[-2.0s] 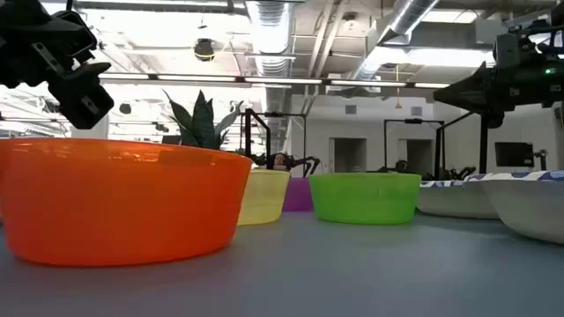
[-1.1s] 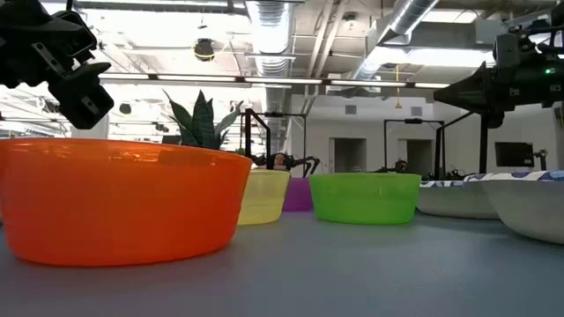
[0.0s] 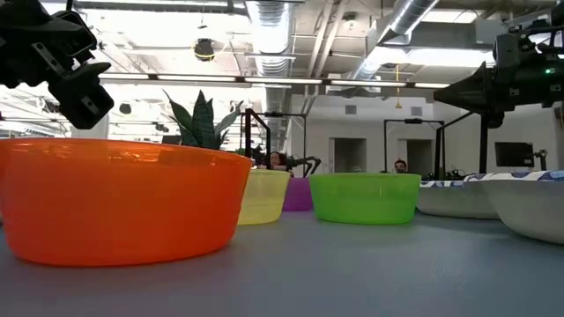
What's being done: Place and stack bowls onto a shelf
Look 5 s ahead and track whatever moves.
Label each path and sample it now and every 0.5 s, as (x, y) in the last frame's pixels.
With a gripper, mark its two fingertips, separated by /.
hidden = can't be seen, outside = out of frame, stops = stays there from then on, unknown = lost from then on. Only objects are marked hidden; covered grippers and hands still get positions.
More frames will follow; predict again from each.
robot's left gripper: (108, 63)/(87, 33) (108, 63)/(87, 33) (119, 71)/(104, 43) (138, 84)/(131, 60) (147, 69)/(145, 47) (142, 36)/(136, 12) (141, 2)/outside (165, 8)/outside outside (154, 5)/outside (151, 12)/outside
robot's right gripper: (434, 99)/(434, 100) (434, 99)/(434, 100) (434, 99)/(434, 100) (434, 99)/(434, 100) (433, 95)/(434, 97) (433, 88)/(434, 91) (445, 26)/(444, 30) (425, 24)/(427, 38) (383, 73)/(387, 82) (383, 118)/(387, 122) (429, 136)/(434, 139)

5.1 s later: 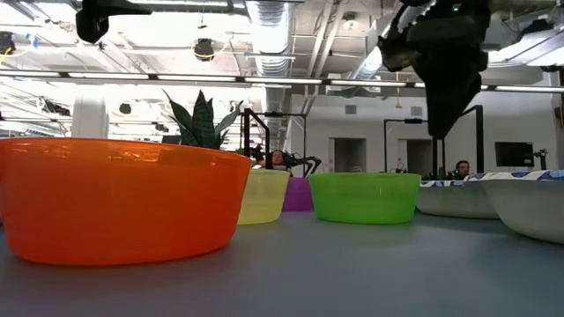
white paper bowl with blue pattern: (467, 199) (467, 199) (467, 199) (469, 197) (432, 141) (349, 94) (314, 144) (300, 163) (302, 169) stops
white paper bowl with blue pattern: (545, 206) (545, 206) (545, 206) (545, 206) (545, 206) (545, 206) (545, 206) (545, 206) (545, 206) (545, 206) (542, 192)
robot's right gripper: (435, 137)/(439, 140) (459, 170)/(465, 171) (468, 194)/(473, 192) (478, 193)/(478, 193) (437, 119)/(437, 119) (351, 68)/(351, 68) (327, 142)/(326, 142) (316, 163)/(315, 162) (315, 164)/(313, 160) (338, 115)/(338, 115) (456, 101)/(438, 113)

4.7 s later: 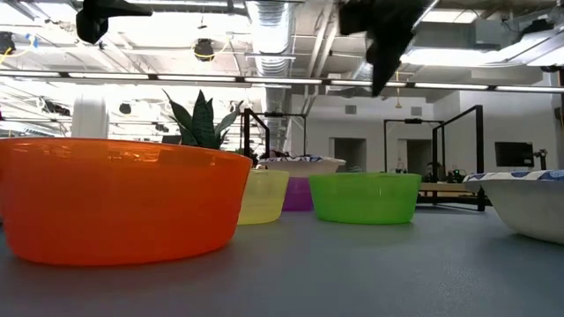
white paper bowl with blue pattern: (545, 206) (540, 183) (536, 164) (538, 165) (541, 165) (387, 70) (310, 91) (305, 138) (306, 148) (304, 155) (302, 162)
robot's right gripper: (379, 87)/(376, 95) (506, 141)/(477, 152) (562, 210)/(524, 213) (553, 209)/(523, 213) (548, 188)/(547, 188) (396, 60)/(396, 60) (332, 98)/(333, 98) (332, 137)/(332, 137) (334, 149)/(335, 149) (324, 147)/(326, 148) (324, 141)/(334, 149)

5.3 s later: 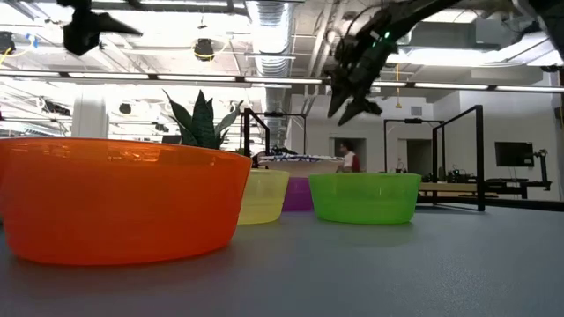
white paper bowl with blue pattern: hidden hidden hidden hidden hidden hidden hidden (191, 119) (263, 120) (319, 123) (312, 137)
robot's left gripper: (142, 38)/(148, 18) (97, 118)/(114, 112) (96, 167)/(127, 156) (104, 179)/(135, 163) (105, 179)/(136, 161) (107, 178)/(138, 160) (117, 173)/(147, 152) (147, 93)/(168, 64) (146, 51)/(163, 20) (138, 60)/(157, 31) (136, 63)/(156, 35)
robot's right gripper: (327, 115)/(337, 123) (317, 76)/(325, 86) (308, 67)/(315, 78) (267, 67)/(268, 73) (211, 147)/(204, 140) (200, 189)/(193, 179) (208, 187)/(208, 187) (210, 126)/(210, 126) (282, 62)/(282, 62) (327, 133)/(327, 133) (312, 145)/(312, 145)

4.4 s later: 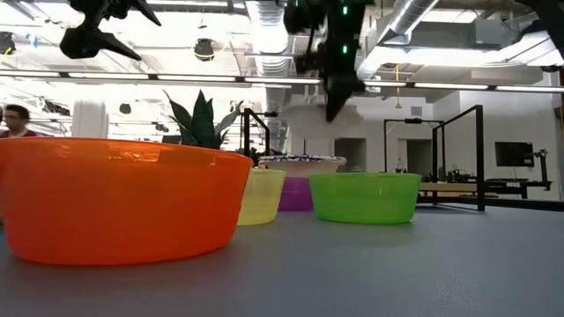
white paper bowl with blue pattern: (320, 121) (313, 134) (307, 148) (300, 162) stops
yellow plastic bowl: (235, 196) (235, 196) (235, 196) (235, 196) (235, 196) (235, 196) (235, 196) (235, 196) (241, 196) (254, 196) (260, 196)
robot's left gripper: (141, 58)/(159, 28) (136, 63)/(156, 35) (136, 63)/(156, 35) (136, 62)/(155, 34) (71, 93)/(93, 69) (53, 135)/(53, 113) (17, 187)/(21, 173) (7, 201)/(9, 198) (92, 129)/(93, 129) (153, 68)/(153, 68) (170, 47)/(170, 47)
robot's right gripper: (328, 120)/(328, 120) (313, 141)/(313, 141) (315, 157)/(313, 155) (312, 134)/(306, 129) (310, 74)/(306, 75) (318, 59)/(312, 63) (319, 59)/(314, 63) (320, 56)/(315, 61) (299, 36)/(297, 44) outside/(257, 7) (249, 13)/(259, 29)

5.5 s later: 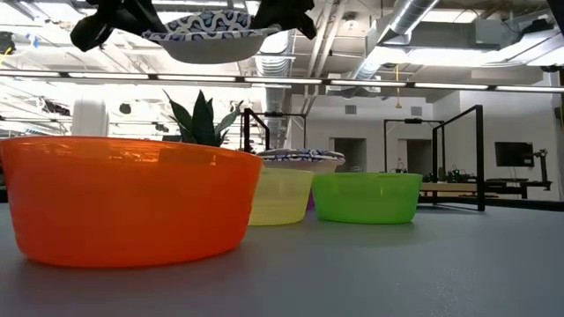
white paper bowl with blue pattern: (212, 37) (232, 36) (286, 76) (298, 130) (300, 149) (298, 156) stops
green plastic bowl: (367, 198) (367, 198) (367, 198) (367, 198) (367, 198) (367, 198) (367, 198) (367, 198) (370, 198) (377, 179) (385, 103)
robot's left gripper: (172, 45)/(172, 45) (176, 31)/(188, 10) (167, 22)/outside (166, 25)/outside (166, 25)/outside (166, 25)/outside (163, 30)/(178, 3) stops
robot's right gripper: (250, 33)/(253, 36) (268, 32)/(268, 32) (317, 81)/(317, 81) (326, 137)/(326, 137) (324, 146)/(326, 147) (318, 136)/(329, 144) (348, 90)/(358, 99) (372, 128)/(379, 139) (376, 188)/(383, 192) (384, 197)/(384, 197) (387, 115)/(387, 115)

